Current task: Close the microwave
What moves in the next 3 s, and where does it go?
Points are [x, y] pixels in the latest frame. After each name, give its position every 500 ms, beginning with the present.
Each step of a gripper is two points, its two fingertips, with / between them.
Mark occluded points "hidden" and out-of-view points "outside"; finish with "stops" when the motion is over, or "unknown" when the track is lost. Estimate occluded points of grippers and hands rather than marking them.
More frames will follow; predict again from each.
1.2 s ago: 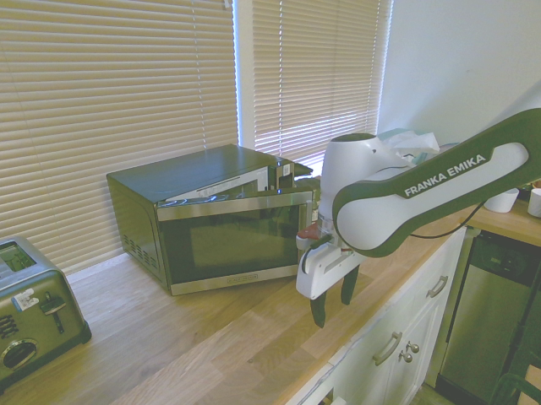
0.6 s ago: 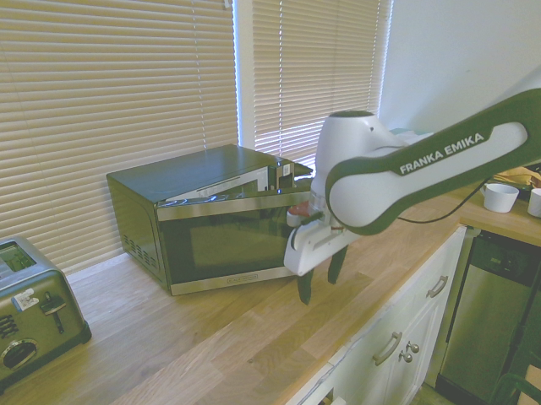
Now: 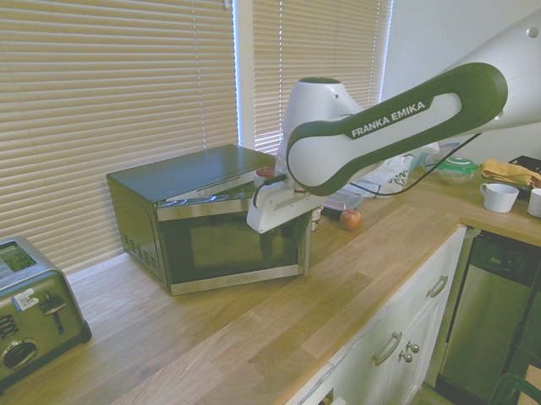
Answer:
microwave door: [234, 242] [233, 240] [226, 233] [224, 231] stops
robot gripper: [267, 261]/[294, 246] [258, 237]/[287, 225] [239, 217]/[270, 207] [236, 216]/[266, 206] [234, 217]/[265, 207] [283, 257]/[311, 243] [324, 290]/[350, 273]

